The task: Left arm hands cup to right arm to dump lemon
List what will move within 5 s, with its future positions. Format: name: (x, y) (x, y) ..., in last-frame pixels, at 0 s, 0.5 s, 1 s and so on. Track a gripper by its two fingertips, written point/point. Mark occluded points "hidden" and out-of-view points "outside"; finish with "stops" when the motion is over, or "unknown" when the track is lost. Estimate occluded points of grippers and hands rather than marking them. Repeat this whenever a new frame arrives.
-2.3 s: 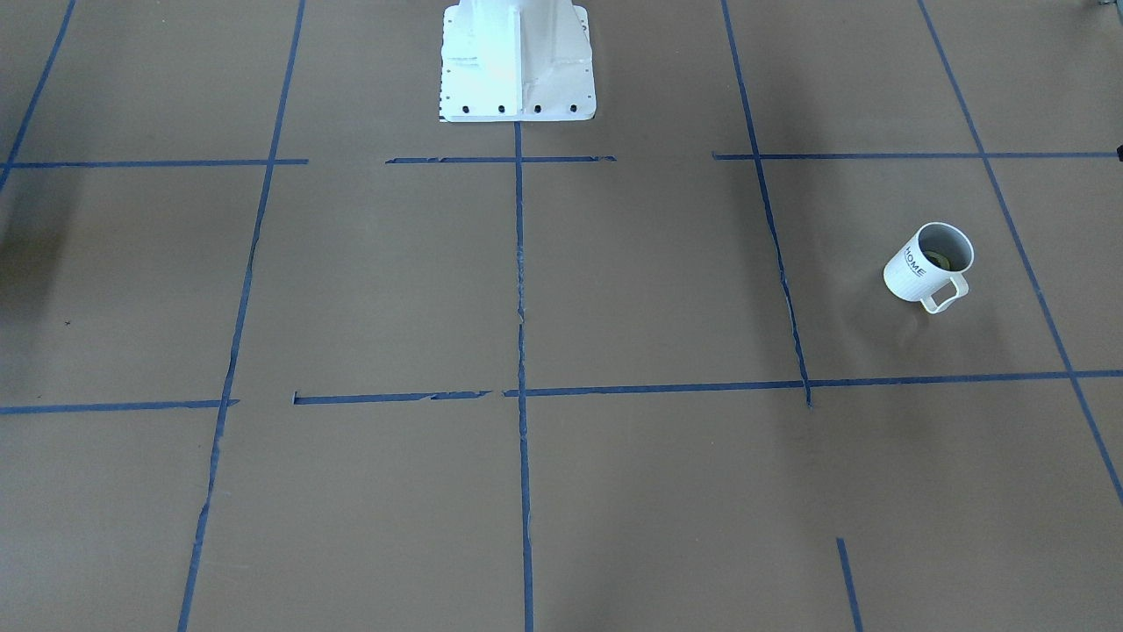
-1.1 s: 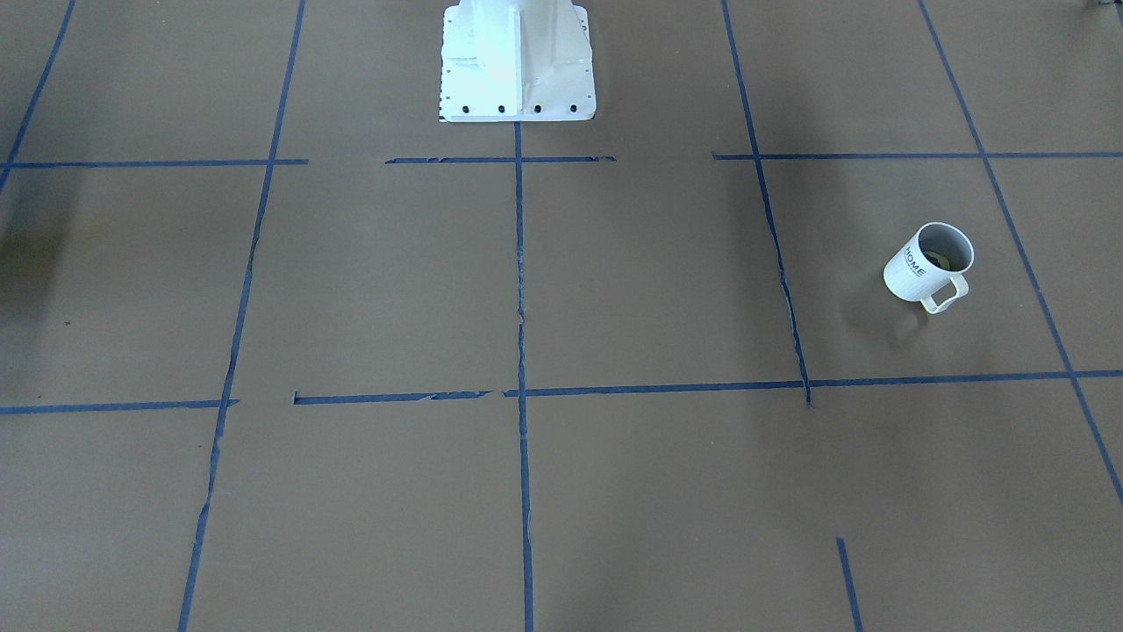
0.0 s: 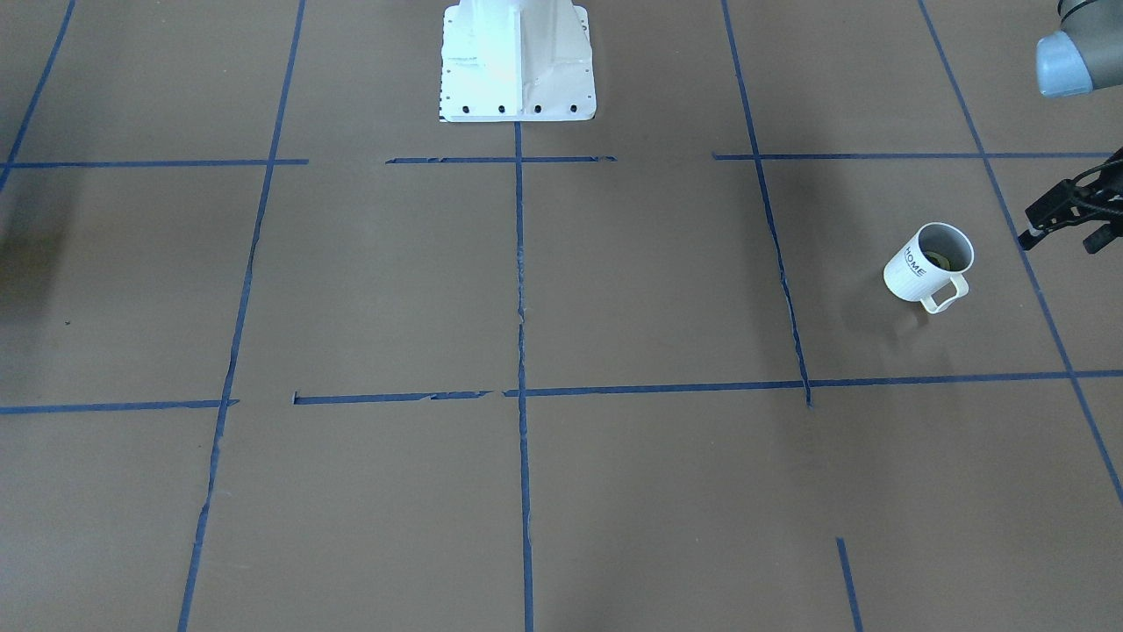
white mug: (928, 267) (928, 267) (928, 267) (929, 268) (923, 272) (910, 274) (847, 291) (773, 296) (697, 296) (631, 294) (611, 290)
lemon slices: (937, 263) (937, 263) (937, 263) (937, 264) (932, 267) (921, 268) (855, 288) (778, 293) (701, 292) (633, 291) (613, 286)
robot's left gripper: (1085, 250)/(1025, 247) (1024, 253)/(971, 255) (994, 253)/(946, 255) (977, 256)/(956, 257) (964, 258)/(962, 258) (953, 258)/(951, 258) (899, 285)/(896, 285) (776, 268)/(773, 268) (695, 268)/(693, 269) (671, 280)/(668, 281) (656, 286)/(654, 287)
robot's right gripper: outside outside outside outside outside outside outside outside (151, 359)/(84, 421) (348, 336)/(290, 392) (508, 281)/(458, 332)

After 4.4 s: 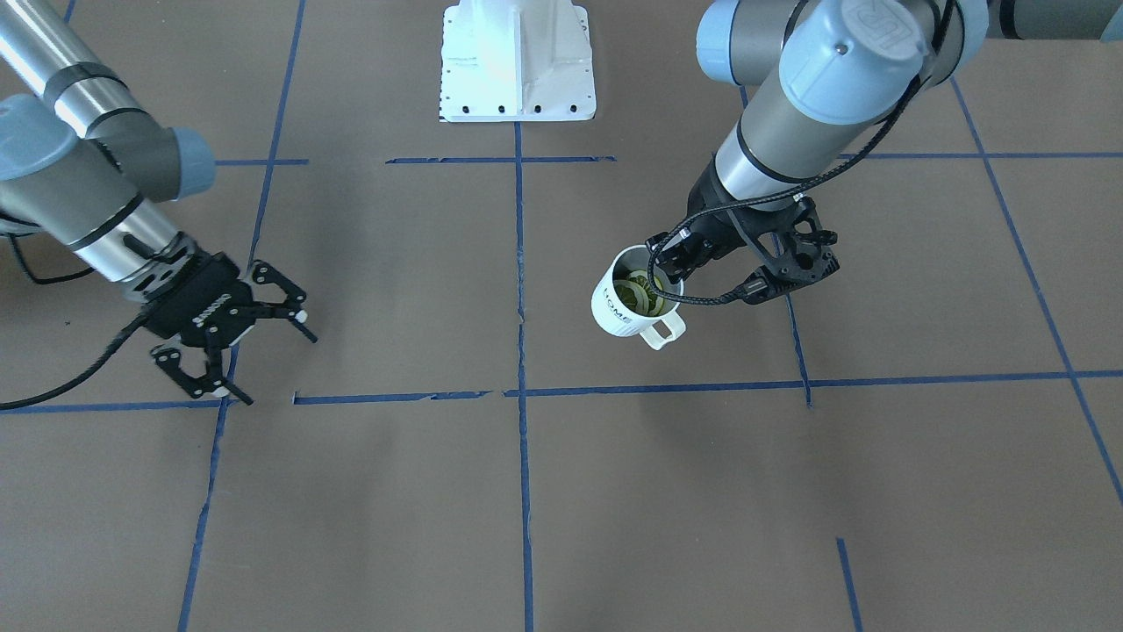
white mug: (635, 295) (614, 290) (594, 286) (573, 281) (558, 269) (549, 261) (540, 256) (538, 257) (532, 259) (434, 289) (336, 319)
lemon slices: (637, 291) (616, 287) (595, 282) (575, 278) (560, 265) (549, 259) (540, 255) (538, 257) (532, 261) (436, 291) (339, 321)
robot's left gripper: (674, 278)/(671, 279) (659, 286)/(656, 287) (639, 280)/(636, 280) (609, 266)/(606, 267) (590, 253)/(588, 254) (576, 245)/(574, 246) (573, 242)/(571, 243) (577, 240)/(568, 242) (633, 232)/(576, 247) (752, 261)/(685, 268) (840, 286)/(770, 285)
robot's right gripper: (312, 343)/(253, 400) (487, 291)/(436, 343) (563, 249)/(513, 296) (574, 239)/(525, 285) (573, 240)/(523, 286) (570, 242)/(521, 287) (570, 242)/(522, 287) (572, 245)/(526, 286) (565, 250)/(518, 291) (530, 276)/(480, 315) (401, 325)/(339, 356)

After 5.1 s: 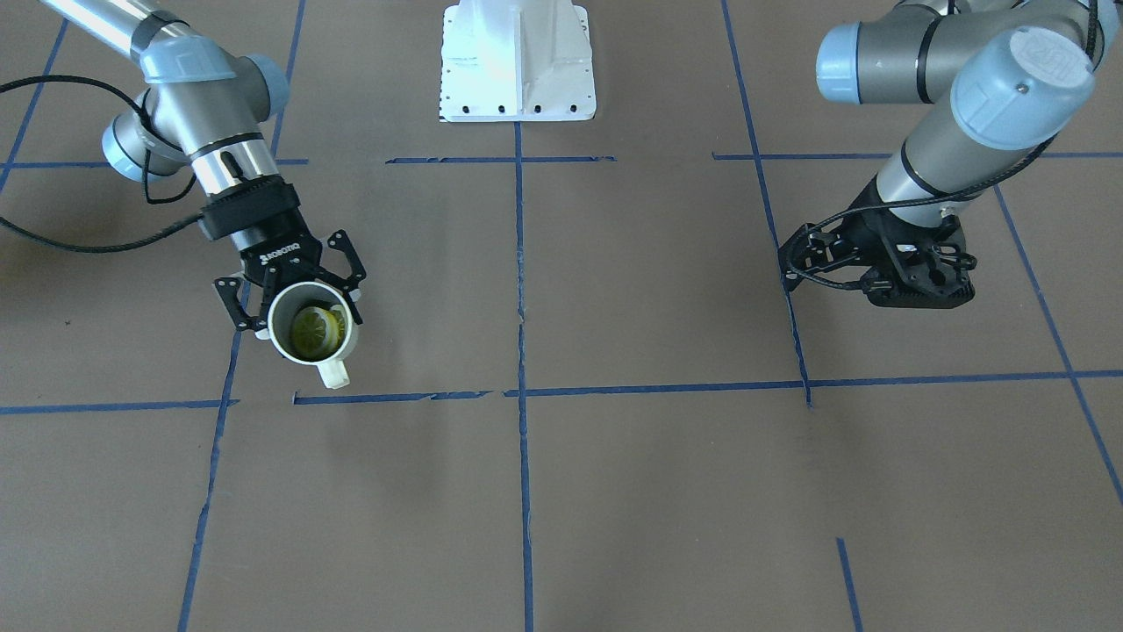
white mug: (312, 327) (177, 290) (41, 254) hidden hidden hidden hidden hidden hidden hidden hidden
robot's left gripper: (859, 289)/(788, 287) (912, 285)/(840, 283) (924, 274)/(852, 276) (920, 270)/(848, 273) (916, 270)/(844, 273) (913, 270)/(842, 273) (913, 270)/(841, 273) (913, 270)/(841, 273) stops
robot's right gripper: (359, 326)/(294, 356) (182, 277)/(106, 299) (52, 237)/outside outside outside outside outside outside outside outside outside

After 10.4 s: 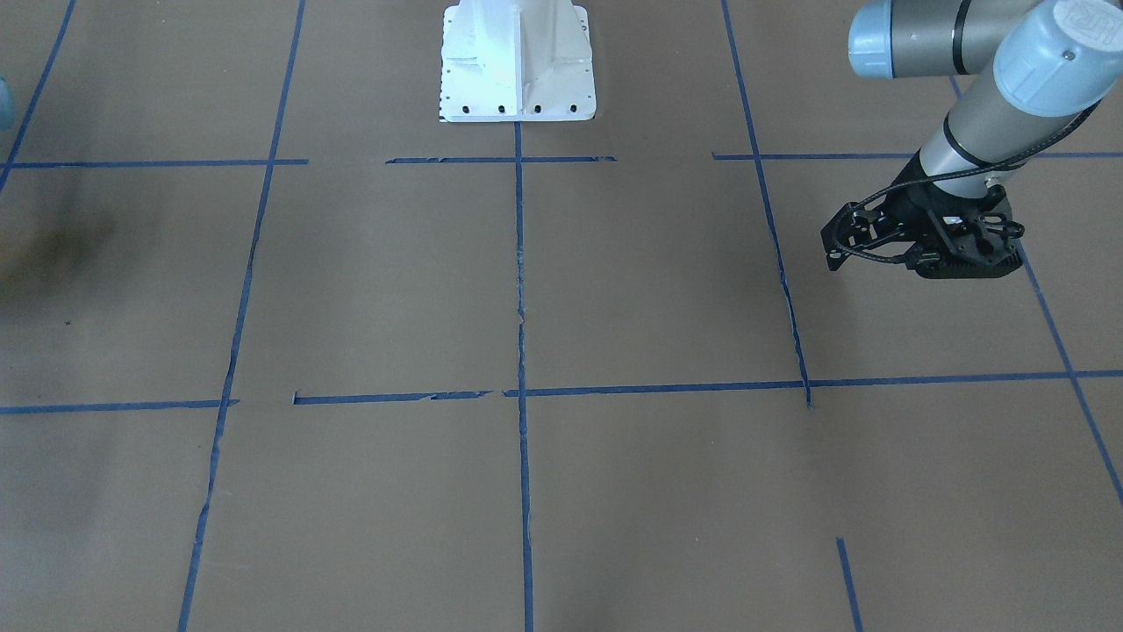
white mug: hidden hidden hidden (389, 331) (495, 293) (509, 285) (522, 278) (530, 272) stops
robot's left gripper: (903, 266)/(832, 267) (872, 262)/(801, 260) (825, 261)/(755, 259) (758, 263)/(687, 266) (705, 259)/(633, 264) (653, 248)/(580, 256) (629, 250)/(556, 261) (617, 254)/(554, 264) (595, 249)/(542, 257) (573, 254)/(561, 256) (569, 255)/(566, 256)
robot's right gripper: outside (87, 363)/(2, 395) (283, 373)/(210, 405) (439, 334)/(377, 362) (526, 298)/(466, 321) (535, 291)/(476, 312) (555, 279)/(497, 297) (561, 274)/(504, 292) stops

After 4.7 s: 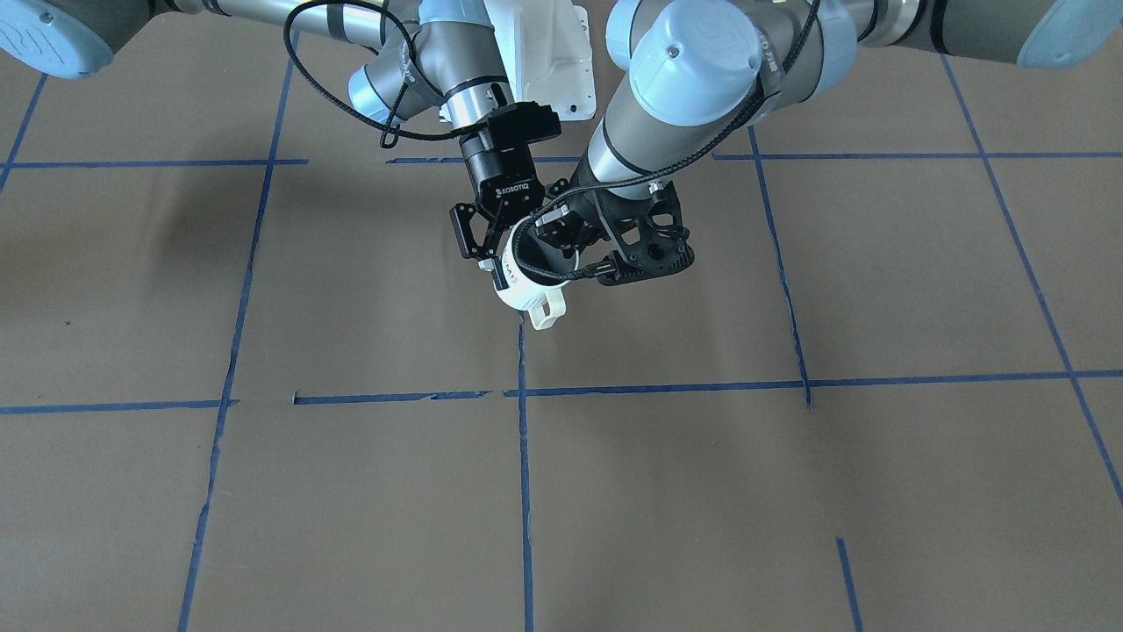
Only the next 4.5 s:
white mug: (533, 270) (536, 273) (538, 276) (540, 279) (622, 290) (716, 302) (809, 315) (857, 307) (888, 291) (920, 276)
robot's left gripper: (569, 255)/(565, 255) (570, 255)/(566, 256) (570, 255)/(566, 256) (572, 264)/(569, 264) (605, 320)/(602, 321) (720, 361)/(717, 362) (852, 324)/(848, 324) (927, 288)/(924, 288) (961, 268)/(958, 268) (967, 258)/(964, 258)
robot's right gripper: (565, 272)/(507, 290) (565, 272)/(505, 290) (565, 269)/(500, 289) (566, 266)/(501, 286) (569, 260)/(506, 281) (567, 269)/(502, 293) (503, 341)/(432, 365) (369, 402)/(289, 428) (194, 412)/(107, 443) (85, 404)/outside

